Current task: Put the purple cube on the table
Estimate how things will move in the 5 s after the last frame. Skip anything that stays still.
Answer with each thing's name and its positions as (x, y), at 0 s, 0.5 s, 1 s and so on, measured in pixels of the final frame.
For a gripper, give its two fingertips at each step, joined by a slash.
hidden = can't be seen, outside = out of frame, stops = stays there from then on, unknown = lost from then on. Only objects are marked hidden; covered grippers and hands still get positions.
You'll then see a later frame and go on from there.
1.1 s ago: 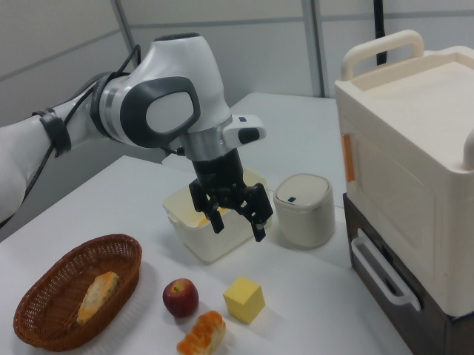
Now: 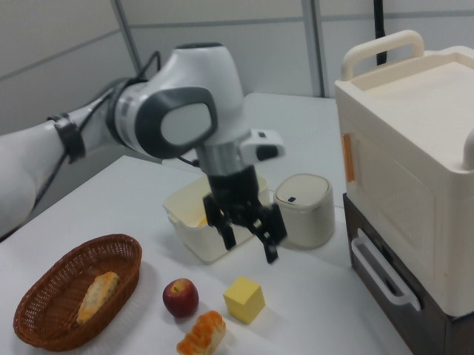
gripper: (272, 260)/(233, 248) (317, 344)/(276, 318) outside outside outside outside outside outside outside outside outside

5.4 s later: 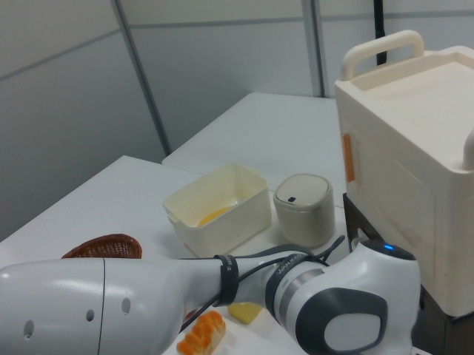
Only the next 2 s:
purple cube: hidden hidden hidden (274, 331) (262, 318)
gripper: outside outside outside (277, 340)/(255, 327) (277, 295)/(242, 281)

